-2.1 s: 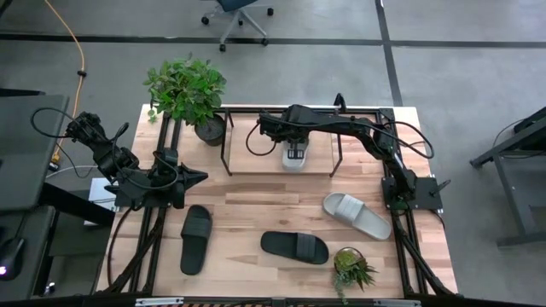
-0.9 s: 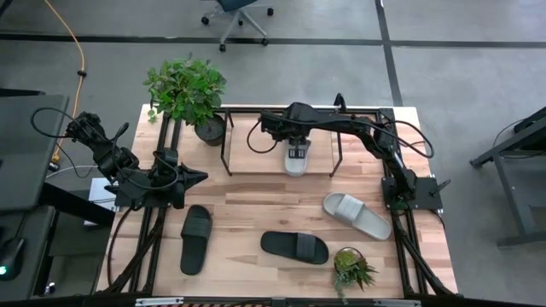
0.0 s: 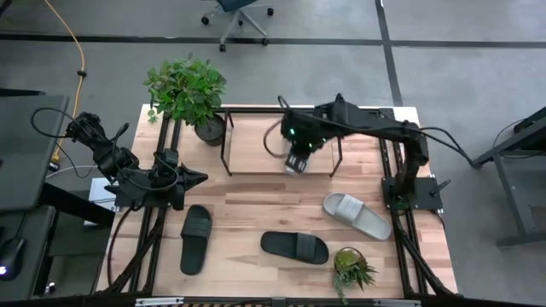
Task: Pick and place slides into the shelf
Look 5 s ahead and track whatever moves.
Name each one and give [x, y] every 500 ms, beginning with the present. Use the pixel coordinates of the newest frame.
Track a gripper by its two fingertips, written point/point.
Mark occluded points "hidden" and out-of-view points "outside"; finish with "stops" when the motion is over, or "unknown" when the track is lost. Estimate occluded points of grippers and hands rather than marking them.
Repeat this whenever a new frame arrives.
robot's left gripper: [208, 177]/[208, 177] [208, 177]/[208, 178] [211, 189]/[211, 189] [217, 199]/[217, 200] stops
robot's right gripper: [293, 154]/[295, 150] [303, 203]/[304, 198] [329, 224]/[331, 220] [341, 221]/[345, 220] [347, 213]/[351, 213] [359, 219]/[364, 218] [356, 220]/[360, 219] [353, 220]/[356, 220] [351, 224]/[354, 223] [343, 225]/[347, 224] [343, 223]/[344, 223]

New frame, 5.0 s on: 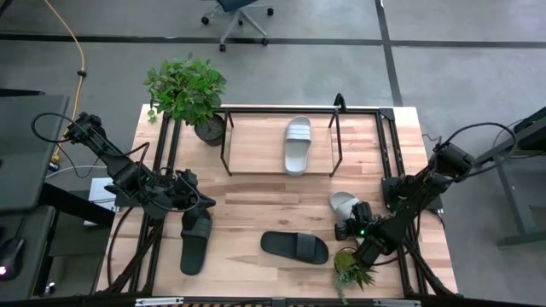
light grey slide sandal: [352, 222] [352, 223] [352, 219] [332, 192] [302, 154] [294, 144] [305, 145] [310, 144] [315, 142] [321, 141] [321, 142]
robot's right gripper: [343, 223]/[344, 223] [343, 223]/[343, 223] [342, 219]/[342, 219] [321, 201]/[321, 201] [289, 150]/[289, 150] [282, 139]/[282, 139] [292, 139]/[292, 139] [300, 137]/[300, 137] [304, 135]/[304, 135] [307, 134]/[307, 134] [309, 134]/[309, 134]

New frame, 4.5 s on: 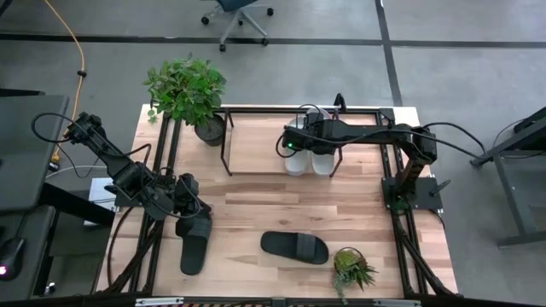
robot's right gripper: [307, 134]/[307, 134] [309, 134]/[309, 134] [309, 134]/[309, 134] [308, 134]/[312, 134] [312, 134]/[316, 134] [312, 137]/[315, 137] [313, 134]/[317, 134] [311, 135]/[317, 136] [310, 137]/[316, 137] stops

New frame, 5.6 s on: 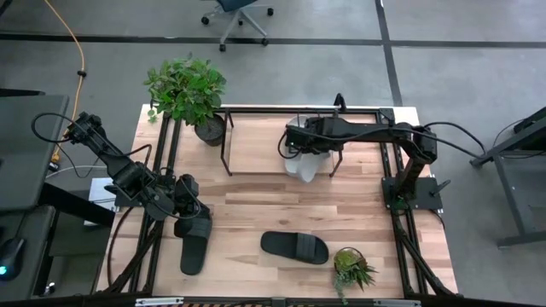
robot's right gripper: [307, 145]/[314, 145] [292, 150]/[298, 148] [298, 179]/[304, 177] [293, 195]/[298, 193] [288, 223]/[292, 220] [302, 210]/[306, 206] [295, 181]/[299, 177] [289, 184]/[298, 176] [294, 180]/[303, 173] [301, 180]/[308, 174] [291, 191]/[299, 184]

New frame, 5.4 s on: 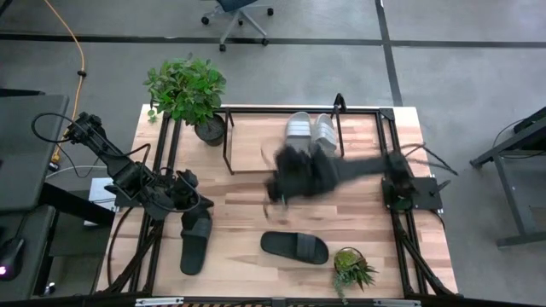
robot's left gripper: [214, 204]/[214, 205] [212, 210]/[212, 210] [218, 203]/[218, 203] [223, 201]/[223, 202] [226, 208]/[226, 208] [225, 210]/[226, 210] stops
robot's right gripper: [278, 166]/[287, 159] [288, 129]/[295, 123] [295, 128]/[300, 121] [302, 106]/[307, 101] [297, 115]/[300, 110] [296, 125]/[298, 119] [296, 125]/[299, 120] [296, 126]/[299, 120] [296, 128]/[298, 123] [293, 129]/[296, 124] [285, 127]/[287, 122]

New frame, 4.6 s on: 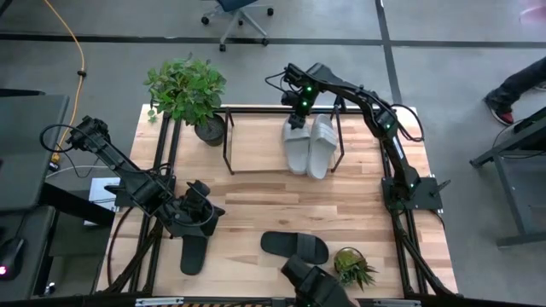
robot's left gripper: [225, 212]/[225, 212] [224, 212]/[224, 212] [224, 211]/[224, 211] [224, 211]/[224, 212] [222, 215]/[222, 215] [216, 221]/[216, 221] [209, 222]/[209, 222] [206, 230]/[206, 230] [202, 227]/[202, 228] stops
robot's right gripper: [291, 129]/[293, 125] [284, 126]/[285, 119] [287, 125]/[288, 116] [290, 134]/[291, 125] [291, 135]/[293, 126] [283, 141]/[288, 132] [271, 163]/[279, 158] [273, 148]/[282, 146] [280, 148]/[289, 146] [278, 146]/[287, 144] [275, 143]/[284, 141]

